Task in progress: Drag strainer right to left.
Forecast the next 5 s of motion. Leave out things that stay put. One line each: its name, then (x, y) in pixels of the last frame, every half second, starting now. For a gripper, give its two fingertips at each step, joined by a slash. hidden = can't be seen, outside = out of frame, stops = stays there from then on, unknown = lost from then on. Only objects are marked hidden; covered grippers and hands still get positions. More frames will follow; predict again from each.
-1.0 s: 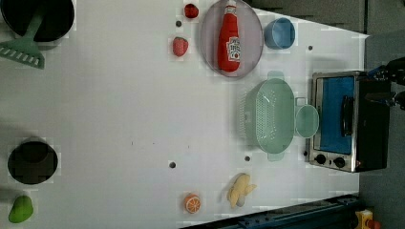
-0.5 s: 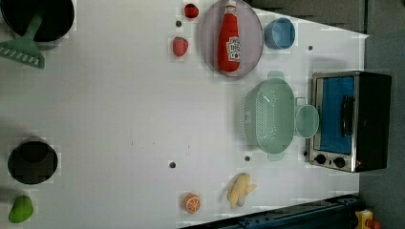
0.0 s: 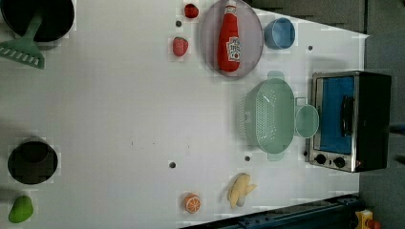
green oval strainer: (270, 116) (270, 116) (270, 116) (269, 117) (267, 121) (257, 121) (242, 120) (223, 119) (204, 119) (187, 119) (171, 118)
black robot gripper: outside (297, 128)/(309, 154) (278, 112)/(285, 139) (256, 116)/(258, 142) (252, 116)/(252, 142) (240, 116)/(239, 143) (223, 115)/(221, 142) (203, 112)/(199, 140) (182, 111)/(179, 139) (162, 113)/(159, 143) (142, 113)/(141, 144)

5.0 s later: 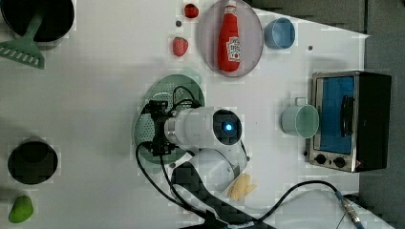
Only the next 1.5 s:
black robot gripper: (140, 113)/(140, 144) (171, 105)/(178, 138) (202, 98)/(216, 131) (219, 94)/(237, 127)

